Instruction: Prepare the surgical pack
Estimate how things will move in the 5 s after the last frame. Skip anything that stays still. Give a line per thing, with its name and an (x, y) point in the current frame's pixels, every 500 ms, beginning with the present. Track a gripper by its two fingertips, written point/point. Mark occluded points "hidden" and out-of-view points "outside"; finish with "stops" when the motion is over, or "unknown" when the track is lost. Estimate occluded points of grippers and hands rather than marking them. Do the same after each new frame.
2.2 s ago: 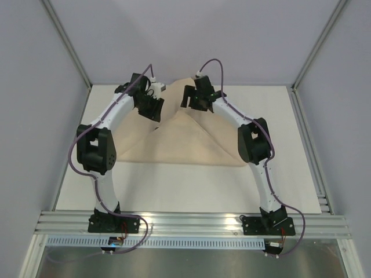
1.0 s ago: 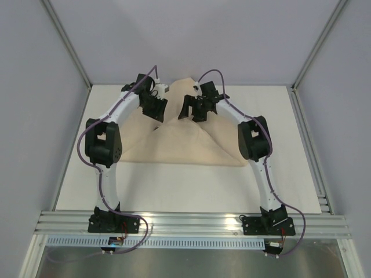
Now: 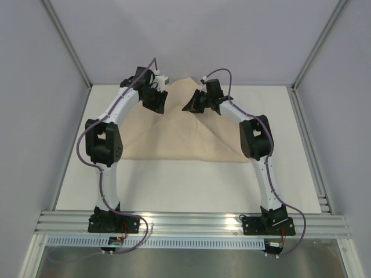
robot's left gripper: (157, 110)/(164, 113) (166, 112)/(173, 116) (169, 120)/(173, 122) (169, 120)/(173, 122) (169, 120)/(173, 122) (169, 120)/(173, 122) (167, 116)/(172, 118) (148, 120)/(148, 120) (146, 149)/(146, 149) (144, 142)/(144, 142) (138, 152)/(138, 152)
robot's right gripper: (184, 109)/(184, 109) (187, 112)/(187, 112) (187, 111)/(189, 113) (208, 110)/(209, 111) (208, 147)/(208, 147) (210, 140)/(210, 140) (207, 151)/(207, 151) (210, 151)/(210, 151) (211, 151)/(211, 151) (217, 148)/(217, 148) (230, 153)/(230, 153)

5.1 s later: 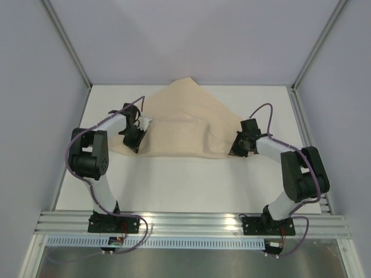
beige wrapping cloth: (180, 126) (180, 126) (180, 126) (180, 126) (179, 126) (165, 123) (162, 124) stops
robot's left gripper: (137, 152)/(137, 152) (135, 143)/(135, 143) (136, 147)/(136, 147) (140, 138)/(140, 138) (144, 140)/(144, 140) (145, 138)/(146, 138) (147, 139)/(147, 139) (145, 138)/(147, 138) (134, 118)/(146, 122) (149, 123)/(153, 124) (142, 126)/(149, 128)
robot's right gripper: (230, 153)/(230, 153) (239, 149)/(239, 149) (243, 153)/(247, 156) (248, 144)/(256, 153) (249, 146)/(250, 146) (185, 120)/(186, 120) (163, 131)/(163, 131) (153, 138)/(160, 138) (145, 133)/(155, 131) (186, 131)/(197, 133) (191, 142)/(202, 143)

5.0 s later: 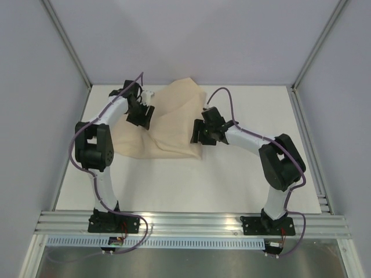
beige wrapping cloth: (161, 124) (161, 124) (161, 124) (161, 124) (161, 124) (162, 123) (167, 122) (174, 121) stops
robot's left gripper: (138, 125)/(148, 128) (85, 116)/(100, 116) (87, 134)/(98, 132) (91, 138)/(99, 137) (98, 136)/(98, 136) (100, 126)/(100, 126) (131, 112)/(131, 112) (177, 124)/(177, 124) (186, 141)/(186, 141) (190, 139)/(193, 142) (197, 140)/(199, 143)
robot's right gripper: (191, 142)/(202, 143) (192, 140)/(203, 141) (193, 141)/(204, 142) (194, 142)/(205, 143) (195, 141)/(206, 142) (195, 140)/(207, 142) (192, 139)/(207, 141) (185, 138)/(198, 140) (189, 140)/(201, 145) (200, 132)/(212, 137) (198, 130)/(206, 134)

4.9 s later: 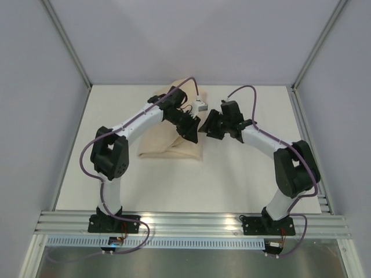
beige wrapping cloth: (174, 122) (175, 122) (175, 122) (178, 121) (183, 121) (186, 122) (186, 125) (186, 135) (185, 139) stops
robot's left gripper: (196, 139)/(198, 142) (170, 116)/(174, 119) (157, 138)/(161, 140) (156, 126)/(162, 130) (152, 126)/(159, 130) (149, 125)/(156, 129) (155, 132)/(160, 134) (155, 143)/(159, 145) (152, 151)/(157, 154) (152, 154)/(157, 157) (153, 154)/(158, 157)
robot's right gripper: (199, 130)/(207, 134) (185, 130)/(195, 135) (187, 135)/(187, 135) (197, 134)/(197, 134) (197, 131)/(209, 132) (204, 132)/(220, 134) (198, 132)/(210, 135) (199, 148)/(209, 150) (211, 151)/(223, 151) (197, 149)/(206, 149) (200, 150)/(200, 150)

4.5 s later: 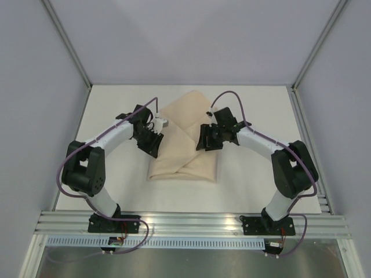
robot's left gripper: (152, 154)/(157, 157) (153, 154)/(158, 157) (156, 136)/(161, 139) (163, 130)/(166, 131) (165, 126)/(168, 127) (168, 127)/(171, 128) (166, 116)/(170, 118) (163, 122)/(166, 123) (163, 112)/(170, 115) (157, 111)/(166, 113) (168, 113)/(168, 113)
robot's right gripper: (197, 149)/(205, 149) (201, 150)/(201, 150) (209, 149)/(209, 149) (206, 141)/(219, 141) (211, 119)/(212, 119) (207, 123)/(207, 123) (207, 105)/(207, 105) (209, 115)/(209, 115) (214, 97)/(216, 98) (217, 103)/(224, 106) (218, 111)/(218, 111)

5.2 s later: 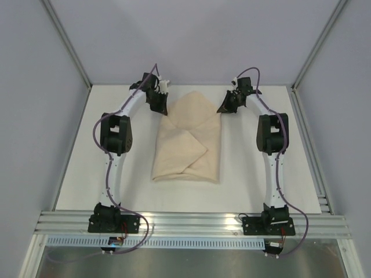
beige wrapping cloth: (188, 140) (189, 139) (189, 147) (188, 157) (188, 157) (188, 157) (187, 157) (186, 159) (186, 159) (186, 155) (187, 152)
robot's left gripper: (168, 114)/(168, 114) (167, 109)/(167, 109) (164, 128)/(164, 128) (162, 138)/(162, 138) (162, 137)/(162, 137) (162, 137)/(162, 137) (162, 137)/(162, 137) (159, 134)/(162, 138) (152, 136)/(156, 142) (158, 146)/(161, 152) (166, 175)/(166, 182)
robot's right gripper: (219, 111)/(219, 111) (221, 106)/(221, 106) (223, 131)/(223, 131) (227, 153)/(236, 155) (214, 155)/(225, 157) (203, 150)/(213, 153) (203, 145)/(203, 145) (198, 164)/(198, 164) (196, 169)/(196, 169) (200, 145)/(200, 145) (202, 152)/(202, 152)

